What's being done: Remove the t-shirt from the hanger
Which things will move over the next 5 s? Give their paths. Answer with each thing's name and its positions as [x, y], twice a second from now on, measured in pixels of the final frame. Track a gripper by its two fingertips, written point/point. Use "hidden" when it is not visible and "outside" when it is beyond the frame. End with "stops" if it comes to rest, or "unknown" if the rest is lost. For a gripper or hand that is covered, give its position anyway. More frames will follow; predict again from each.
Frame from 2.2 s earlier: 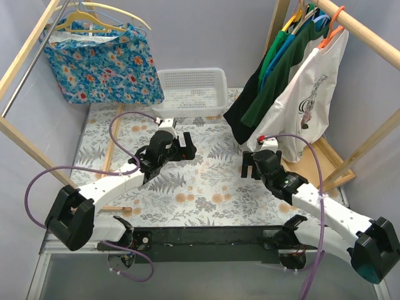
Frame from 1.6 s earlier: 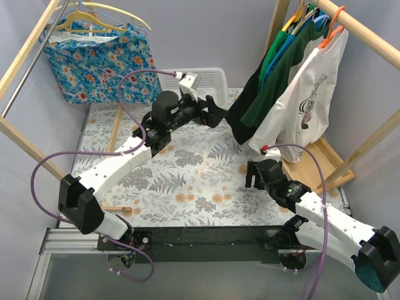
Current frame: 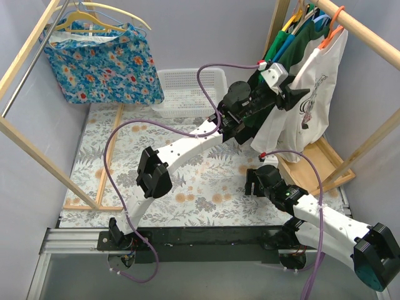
white floral t-shirt: [303, 103] [304, 103] [303, 102] [301, 101] [297, 102] [294, 100] [270, 94] [218, 107] [170, 125] [185, 175] [189, 172]
orange hanger: [323, 50] [323, 50] [322, 49] [321, 48] [325, 53] [317, 53] [282, 46] [219, 41] [169, 47] [223, 130] [209, 133]
robot's left gripper: [301, 77]/[309, 89] [302, 76]/[310, 84] [294, 68]/[298, 71] [298, 67]/[301, 70] [299, 70]/[303, 73] [292, 68]/[296, 71] [248, 67]/[253, 70] [196, 81]/[200, 85] [120, 84]/[124, 88] [189, 139]/[191, 143] [164, 145]/[166, 150]
robot's right gripper: [246, 186]/[262, 185] [246, 186]/[262, 185] [246, 186]/[262, 185] [247, 186]/[263, 186] [248, 184]/[264, 184] [247, 180]/[265, 179] [251, 168]/[271, 167] [264, 138]/[287, 137] [257, 120]/[280, 114] [242, 126]/[263, 102] [221, 136]/[231, 111]

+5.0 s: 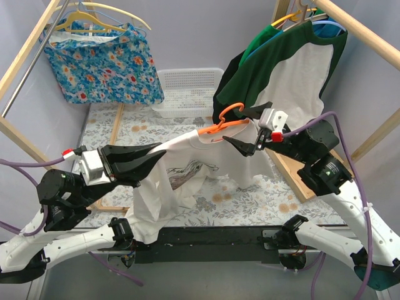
white floral t-shirt: [189, 172] [184, 177] [183, 180] [182, 182] [186, 183] [192, 184] [200, 185] [208, 188] [211, 187] [212, 184] [215, 184]
orange hanger: [209, 133] [212, 137] [211, 141] [211, 145] [216, 147] [222, 149] [231, 151] [240, 155] [251, 157] [263, 161] [261, 158]
robot's left gripper: [164, 144]/[166, 149] [167, 148]/[170, 153] [165, 151]/[167, 155] [167, 154]/[169, 158] [167, 149]/[174, 162] [156, 139]/[178, 150] [167, 151]/[188, 163] [186, 160]/[192, 165] [178, 151]/[179, 151] [153, 134]/[154, 133] [164, 136]/[166, 136]
robot's right gripper: [223, 135]/[234, 110] [220, 138]/[224, 122] [217, 139]/[218, 134] [214, 146]/[214, 133] [215, 137]/[215, 137] [221, 136]/[221, 136] [233, 137]/[233, 137] [241, 145]/[241, 145] [249, 146]/[249, 146] [273, 152]/[273, 152] [264, 145]/[264, 145]

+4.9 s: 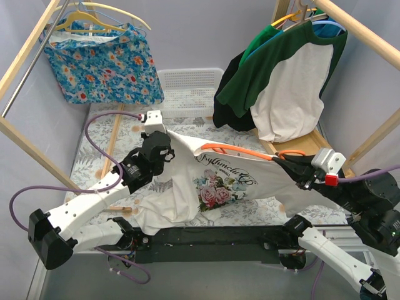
white floral t-shirt: [217, 184] [211, 185] [209, 185] [212, 185] [215, 186] [213, 185] [210, 185] [211, 186] [205, 185] [200, 184] [196, 184]
orange hanger: [270, 163] [239, 146] [230, 144] [238, 147] [241, 140] [230, 144] [226, 149] [229, 152] [217, 145] [204, 138] [200, 130]
robot's left gripper: [162, 135]/[163, 135] [149, 139]/[170, 139] [153, 130]/[177, 136] [162, 139]/[182, 145] [158, 144]/[179, 149] [155, 123]/[177, 135] [186, 143]/[198, 161] [188, 156]/[190, 159] [185, 157]/[186, 160] [166, 148]/[168, 150] [162, 152]/[164, 155]
robot's right gripper: [274, 153]/[274, 153] [231, 132]/[231, 132] [226, 135]/[226, 135] [236, 137]/[236, 137] [244, 131]/[244, 131] [224, 135]/[224, 135] [215, 139]/[215, 139] [221, 142]/[221, 142] [218, 143]/[221, 134] [228, 149]/[236, 139] [229, 142]/[229, 142]

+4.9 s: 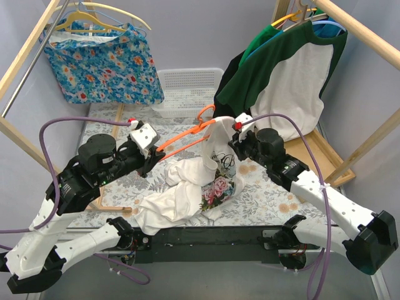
white floral t-shirt: [196, 183] [196, 185] [196, 187] [194, 191] [194, 192] [194, 192] [194, 192] [194, 192] [197, 190] stops
orange hanger: [196, 133] [210, 124] [224, 115] [294, 105] [340, 82] [356, 69] [360, 69] [359, 71] [357, 71] [345, 72] [328, 79]
robot's left gripper: [163, 151]/[166, 153] [158, 151]/[160, 154] [186, 133]/[188, 136] [248, 115]/[249, 118] [295, 103]/[297, 106] [313, 91]/[315, 94] [317, 90]/[319, 93] [318, 94]/[320, 97] [314, 95]/[316, 98] [307, 91]/[309, 94] [285, 100]/[287, 103]
robot's right gripper: [229, 142]/[229, 142] [253, 140]/[253, 140] [236, 167]/[236, 167] [226, 190]/[226, 190] [227, 193]/[227, 193] [227, 194]/[228, 193] [227, 194]/[228, 193] [226, 194]/[227, 193] [228, 187]/[240, 179] [257, 157]/[275, 151] [290, 128]/[308, 126]

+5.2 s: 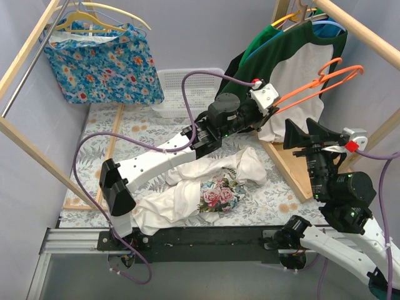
orange hanger: [319, 84] [313, 90] [311, 90] [306, 82] [314, 86] [322, 80] [332, 63] [338, 52] [338, 55] [338, 66] [337, 69]
robot's left gripper: [277, 105]/[279, 108] [268, 111]/[270, 114] [264, 115]/[266, 118] [258, 115]/[263, 122] [229, 106]/[246, 129] [216, 111]/[234, 132] [213, 111]/[232, 133] [212, 111]/[231, 133] [211, 114]/[229, 135] [204, 116]/[227, 136] [199, 146]/[221, 158]
robot's right gripper: [287, 117]/[306, 116] [270, 105]/[292, 104] [263, 102]/[267, 102] [261, 105]/[261, 105] [273, 104]/[273, 104] [283, 92]/[283, 92] [296, 72]/[296, 72] [302, 57]/[302, 57] [308, 62]/[308, 62] [301, 74]/[307, 80] [290, 114]/[303, 117]

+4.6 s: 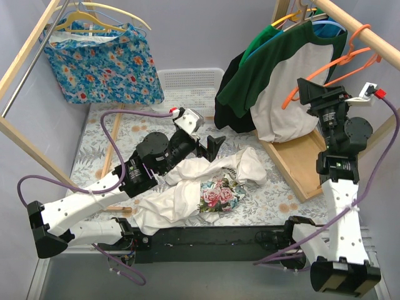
white floral t-shirt: [199, 189] [199, 189] [199, 189] [199, 188] [192, 161] [196, 101] [189, 76] [178, 61] [182, 81] [185, 91] [185, 92]
robot's left gripper: [202, 118]/[225, 136] [199, 153]/[221, 163] [196, 178]/[216, 185] [203, 182]/[206, 183] [190, 156]/[191, 156] [192, 71]/[194, 70] [182, 42]/[184, 42] [171, 36]/[172, 36] [173, 87]/[175, 87] [165, 80]/[184, 80] [174, 60]/[195, 62]
robot's right gripper: [301, 78]/[309, 84] [286, 120]/[299, 124] [264, 149]/[277, 152] [242, 162]/[255, 162] [243, 160]/[257, 160] [241, 160]/[254, 160] [238, 156]/[250, 156] [232, 159]/[243, 159] [229, 155]/[240, 154] [233, 150]/[245, 149] [237, 146]/[249, 146]

